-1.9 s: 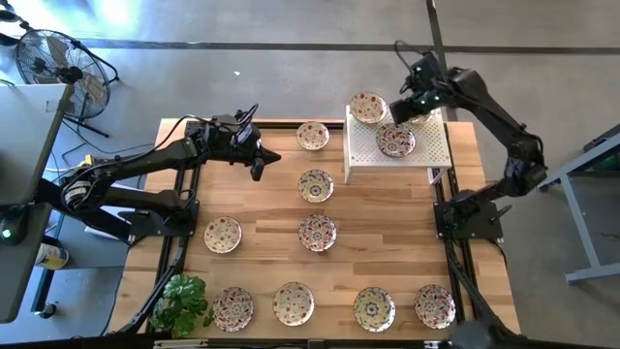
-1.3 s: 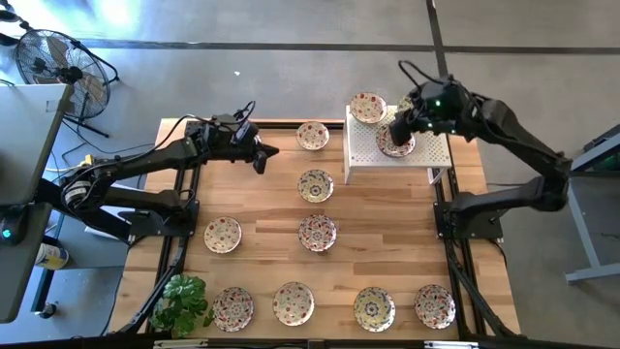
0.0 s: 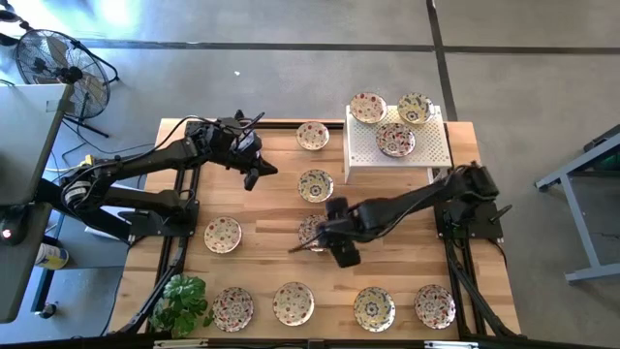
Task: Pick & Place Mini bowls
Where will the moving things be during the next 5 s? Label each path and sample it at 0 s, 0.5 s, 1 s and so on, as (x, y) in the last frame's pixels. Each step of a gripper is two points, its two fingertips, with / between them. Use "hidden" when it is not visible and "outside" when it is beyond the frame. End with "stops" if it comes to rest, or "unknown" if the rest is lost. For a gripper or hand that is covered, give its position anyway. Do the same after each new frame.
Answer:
red floral mini bowl: (318, 233) (317, 233) (317, 233) (336, 198) (368, 141) hidden hidden hidden hidden hidden hidden
robot's left gripper: (277, 171)/(277, 171) (271, 176)/(271, 176) (267, 180)/(267, 180) (272, 173)/(272, 173) (274, 165)/(274, 165) stops
robot's right gripper: (333, 243)/(330, 228) (322, 258)/(319, 247) (315, 248)/(315, 246) (325, 226)/(325, 225) (363, 157)/(363, 155) (393, 147)/(393, 146) (389, 149)/(389, 147) (389, 149)/(389, 147) (389, 151)/(390, 147) (387, 157)/(390, 147) (389, 158)/(393, 147)

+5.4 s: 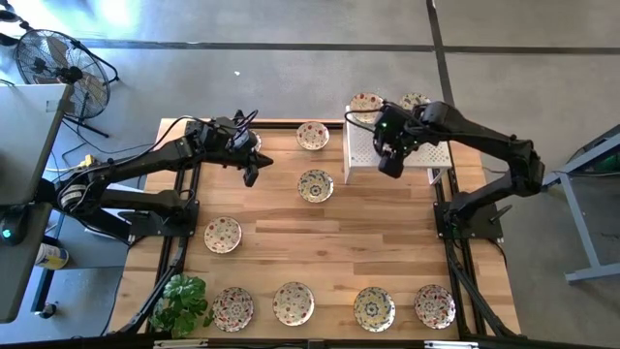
robot's right gripper: (387, 157)/(392, 144) (384, 157)/(392, 141) (381, 160)/(384, 155) (381, 153)/(382, 152) (371, 159)/(371, 159) (380, 152)/(380, 152) (371, 152)/(371, 152) (347, 163)/(347, 163) (359, 207)/(359, 207) (371, 273)/(373, 266) (370, 296)/(371, 286)

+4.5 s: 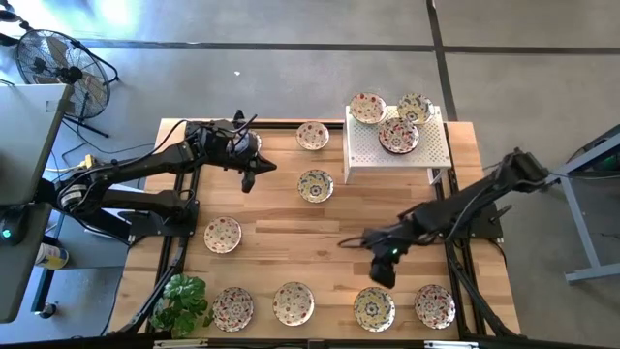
yellow and blue patterned mini bowl: (374, 309) (374, 309) (367, 296) (357, 239) (355, 229) (366, 224) (371, 222) (372, 221) (370, 222) (364, 224) (362, 176)
robot's right gripper: (370, 276)/(372, 269) (370, 297)/(371, 286) (369, 287)/(369, 286) (372, 233)/(372, 233) (371, 231)/(371, 231) (383, 224)/(389, 225) (372, 229)/(379, 221) (363, 244)/(367, 229) (364, 242)/(366, 237) (358, 243)/(358, 242) (337, 197)/(337, 196)

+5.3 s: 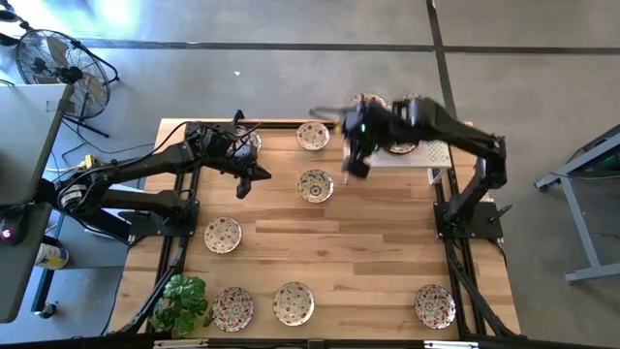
yellow and blue patterned mini bowl: (360, 131) (389, 100) (410, 104) (414, 107) (417, 108) stops
robot's left gripper: (271, 177)/(271, 177) (272, 177)/(272, 177) (271, 154)/(271, 154) (268, 147)/(268, 147) (268, 146)/(268, 146) (268, 147)/(268, 147) (268, 151)/(268, 151) (268, 152)/(268, 152) (269, 156)/(269, 156) (268, 160)/(268, 160) (269, 161)/(269, 161)
robot's right gripper: (348, 146)/(348, 145) (389, 107)/(390, 106) (401, 98)/(402, 97) (414, 91)/(415, 90) (416, 109)/(417, 108) (413, 122)/(413, 121) (408, 126)/(411, 121) (409, 124)/(415, 114) (407, 116)/(408, 116) stops

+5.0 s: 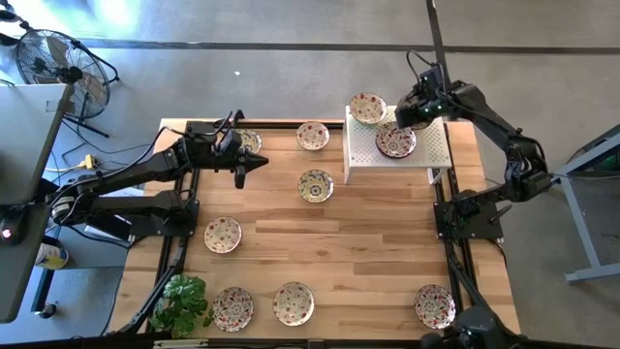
robot's left gripper: (269, 161)/(269, 161) (269, 161)/(269, 161) (268, 163)/(268, 163) (263, 165)/(263, 165) (258, 207)/(258, 207) (242, 249)/(242, 251) (264, 254)/(264, 261) (282, 254)/(285, 262) (291, 269)/(298, 282) (288, 278)/(292, 290) (290, 290)/(290, 292)
robot's right gripper: (411, 116)/(411, 116) (413, 112)/(413, 112) (409, 102)/(409, 102) (380, 127)/(380, 127) (378, 147)/(378, 147) (376, 151)/(376, 151) (374, 156)/(374, 156) (372, 166)/(372, 166) (372, 174)/(372, 174) stops

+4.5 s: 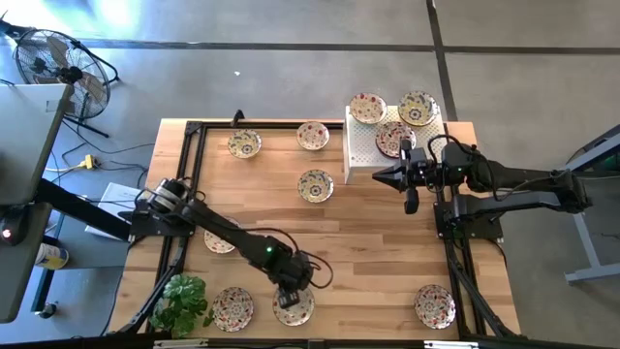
cream floral mini bowl: (294, 303) (294, 294) (302, 272) (318, 244) (329, 230) (337, 222) stops
robot's left gripper: (288, 278)/(292, 290) (290, 290)/(290, 292) (294, 254)/(294, 254) (318, 226)/(318, 226) (323, 222)/(323, 222) (322, 216)/(325, 217) (323, 212)/(328, 215) (318, 188)/(318, 188) (290, 186)/(290, 186) (262, 182)/(262, 182) (250, 188)/(250, 188)
robot's right gripper: (372, 176)/(372, 176) (372, 177)/(372, 177) (374, 177)/(374, 177) (379, 173)/(379, 173) (379, 168)/(379, 168) (380, 163)/(380, 163) (380, 163)/(380, 163) (378, 165)/(378, 165) (362, 174)/(362, 174) (358, 196)/(359, 196) (351, 236)/(353, 226)

